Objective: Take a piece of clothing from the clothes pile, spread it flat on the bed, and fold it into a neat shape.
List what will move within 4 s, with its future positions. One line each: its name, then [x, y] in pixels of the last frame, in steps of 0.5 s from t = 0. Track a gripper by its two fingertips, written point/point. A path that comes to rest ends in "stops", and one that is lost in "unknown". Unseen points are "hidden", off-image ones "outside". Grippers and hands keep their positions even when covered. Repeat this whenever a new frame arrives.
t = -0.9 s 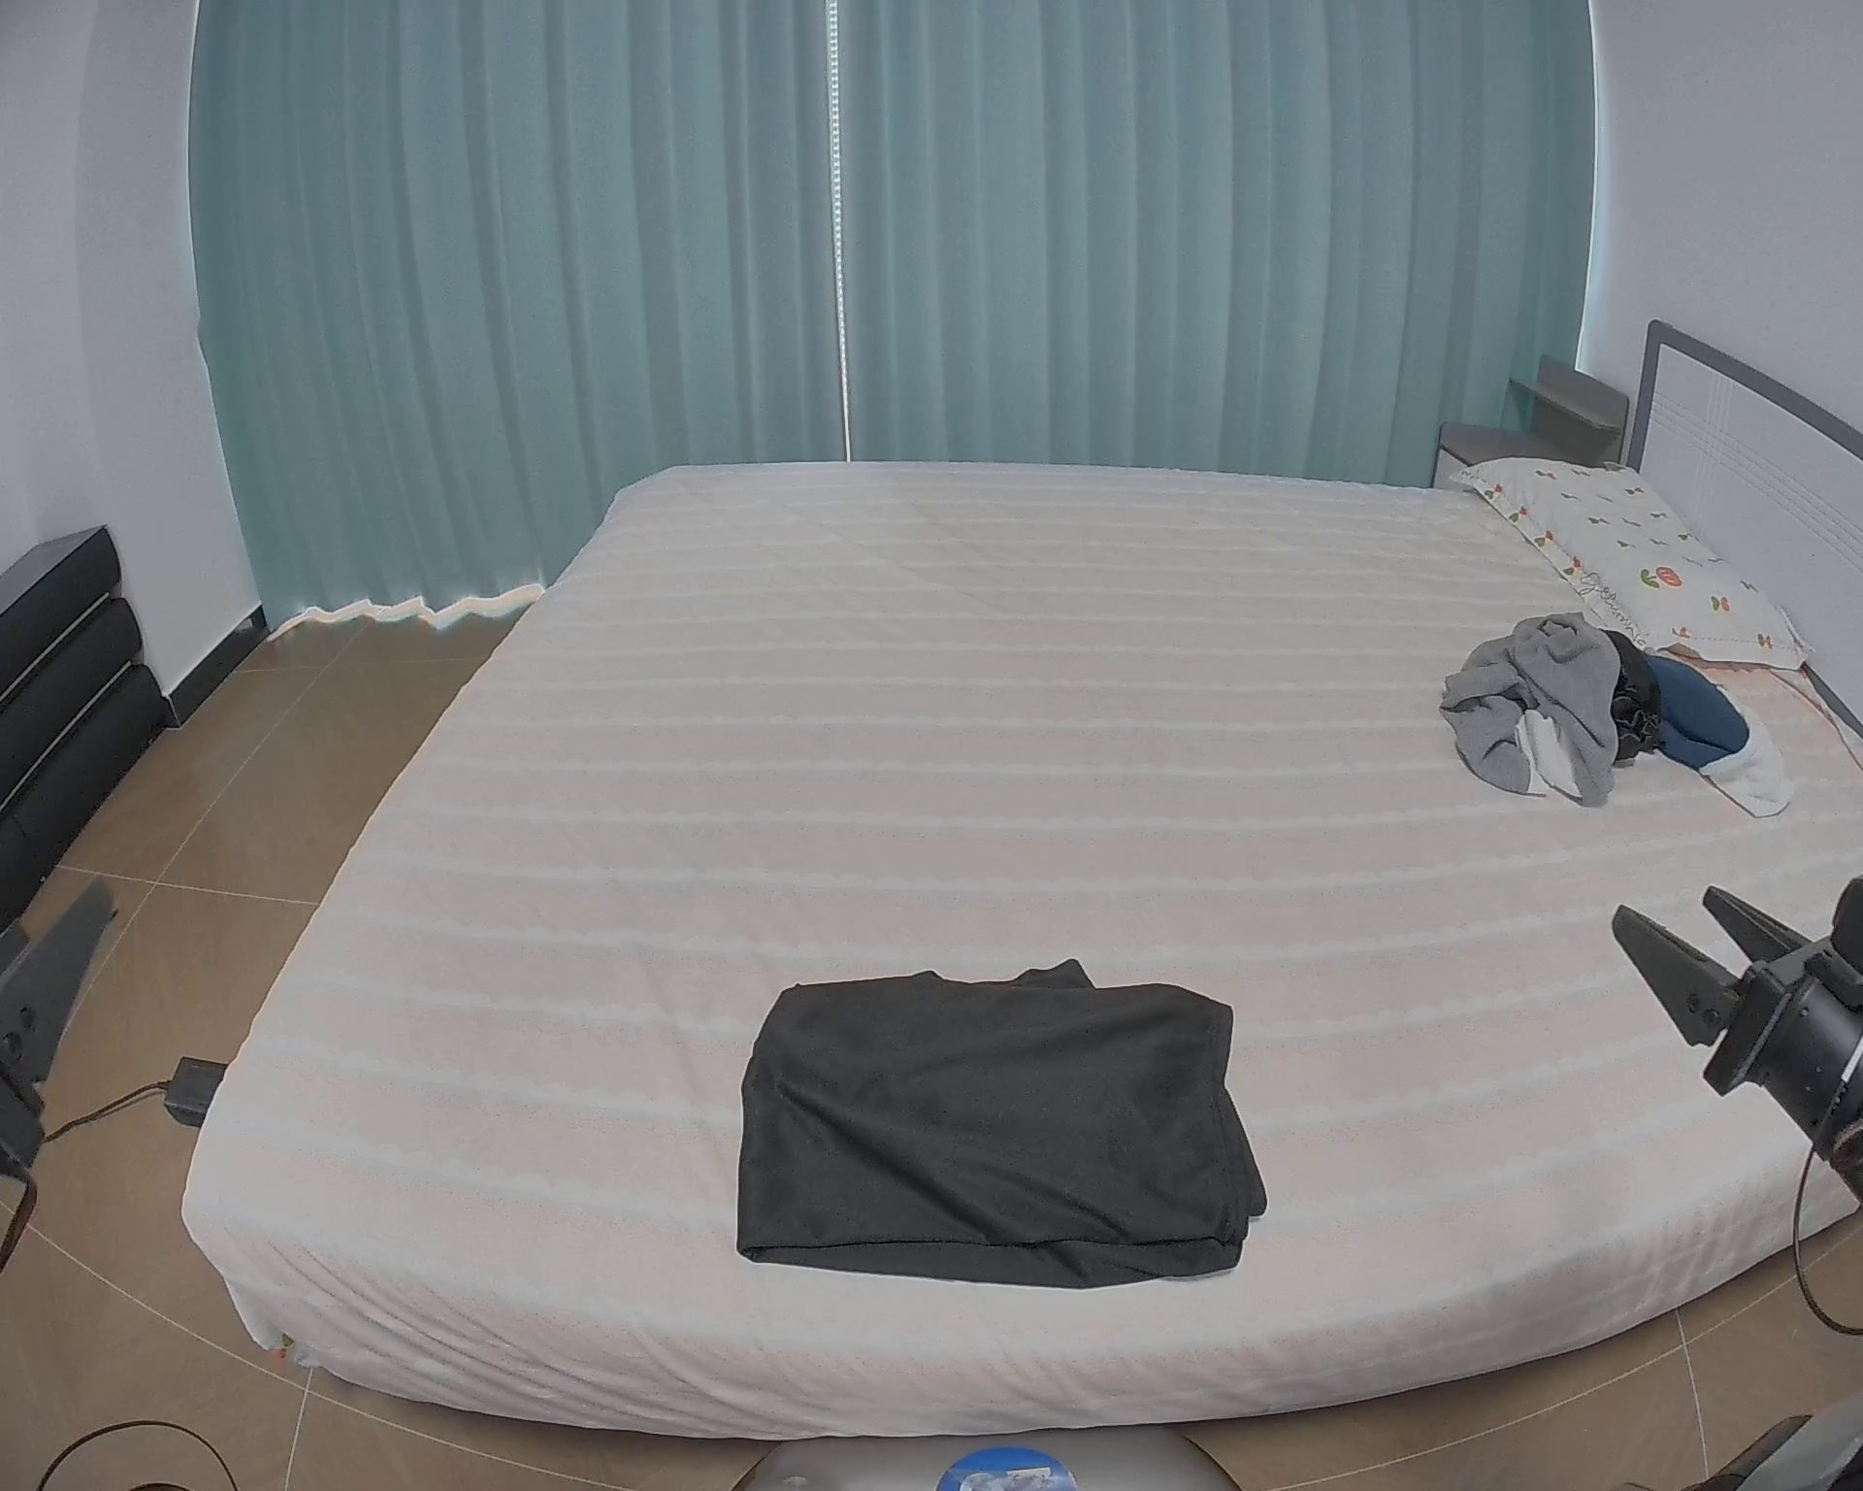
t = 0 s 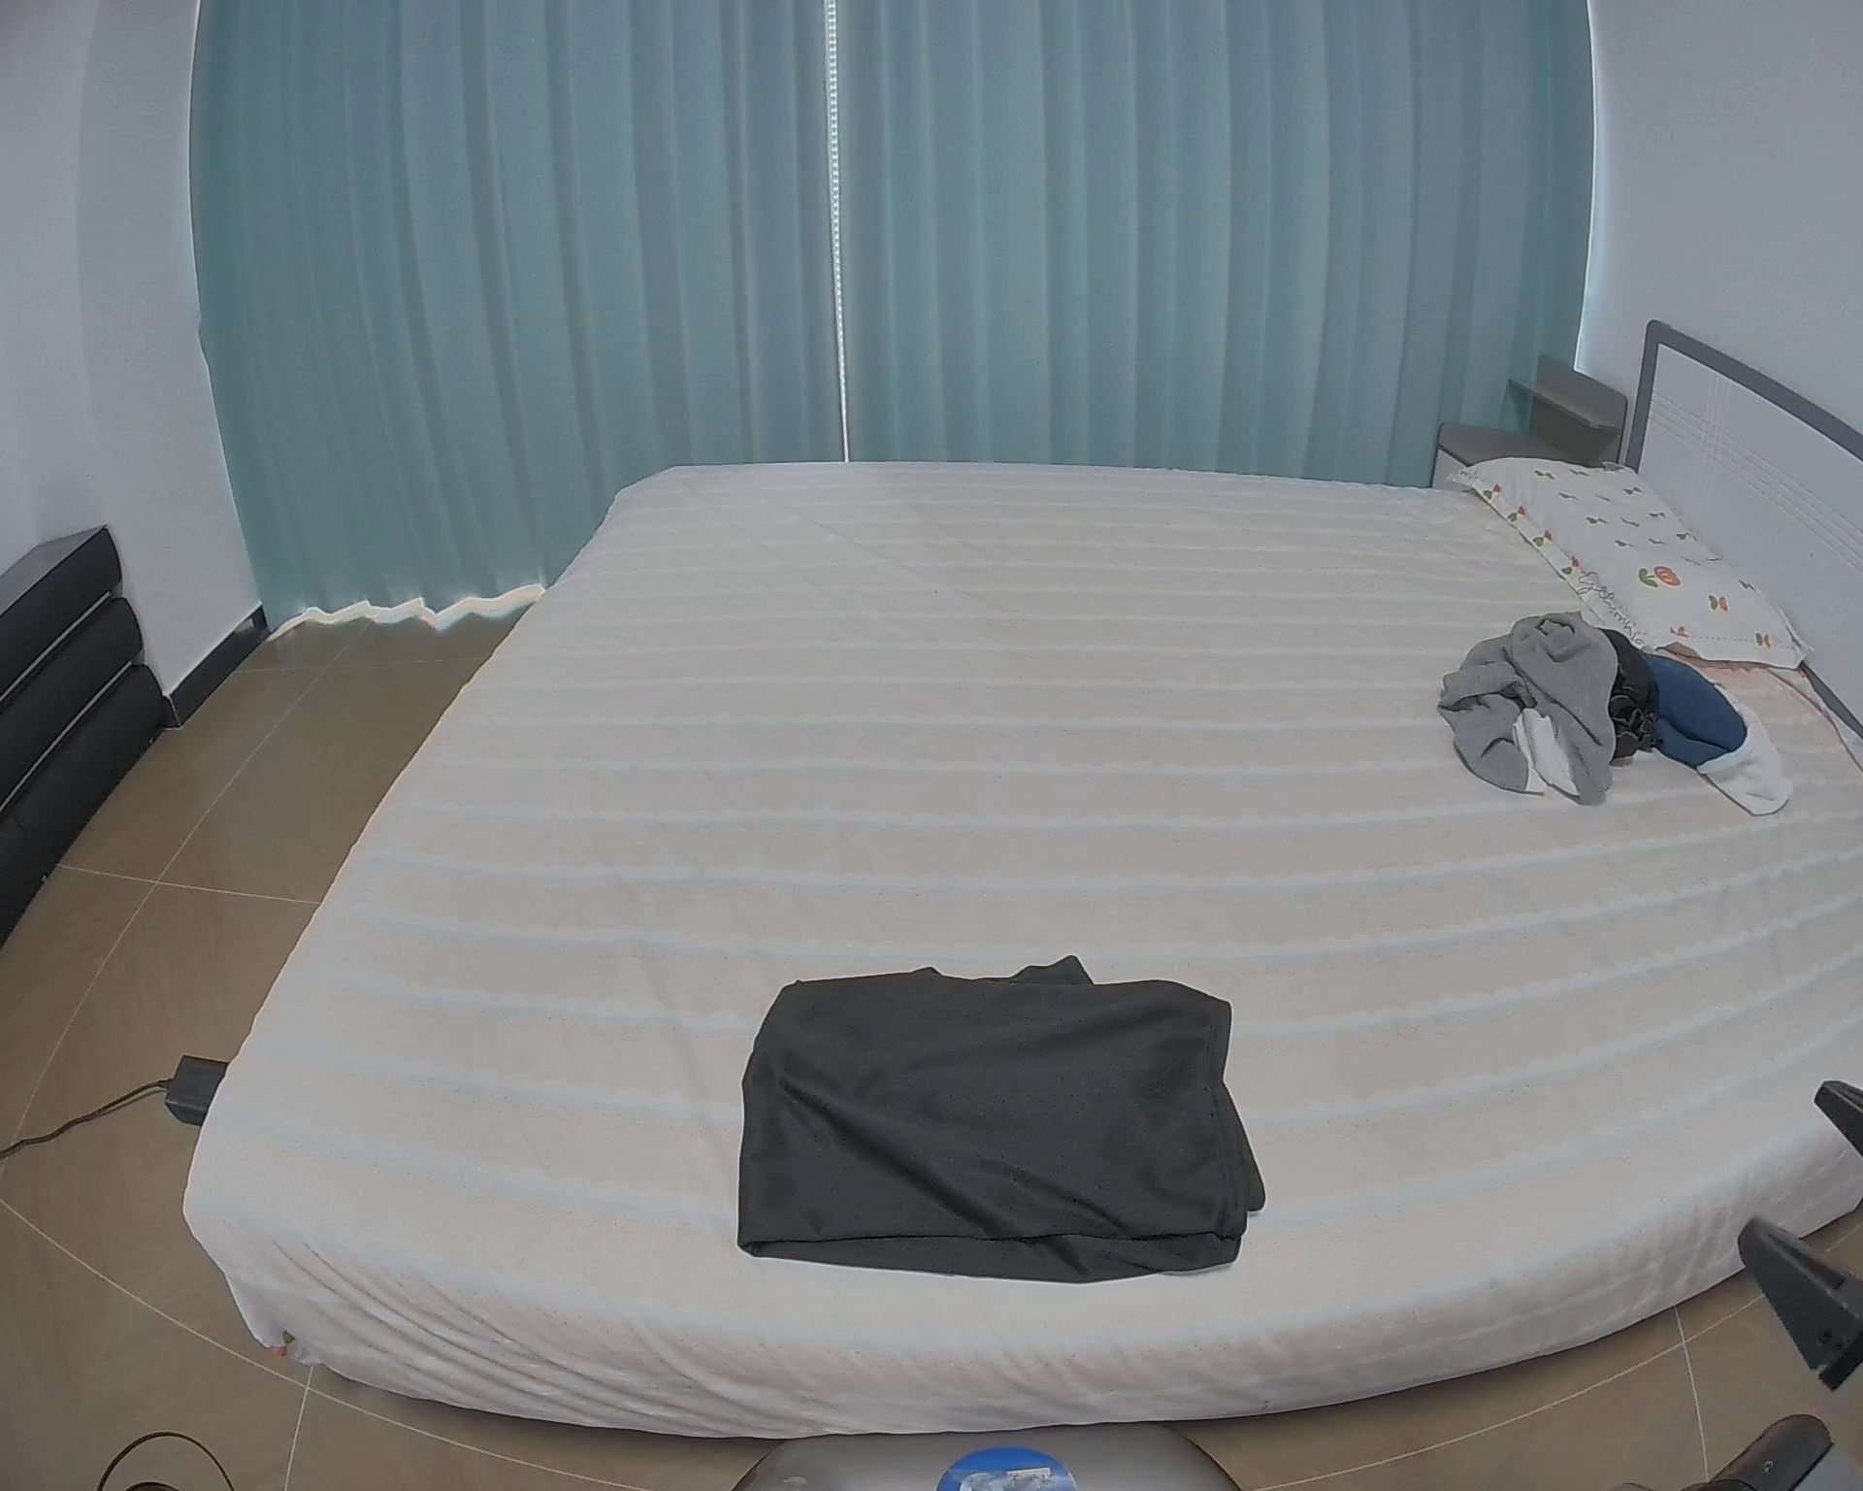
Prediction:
robot's left gripper: outside outside outside outside/[114, 1223] [56, 1222]/[185, 1283] [42, 1222]/[164, 1267] [59, 1224]/[188, 1285] [86, 1241]/[215, 1308] [86, 1241]/[214, 1307]
robot's right gripper: [1770, 1225]/[1838, 1092] [1838, 1234]/outside [1787, 1204]/outside [1752, 1243]/[1861, 1174] [1742, 1260]/[1845, 1187] stops

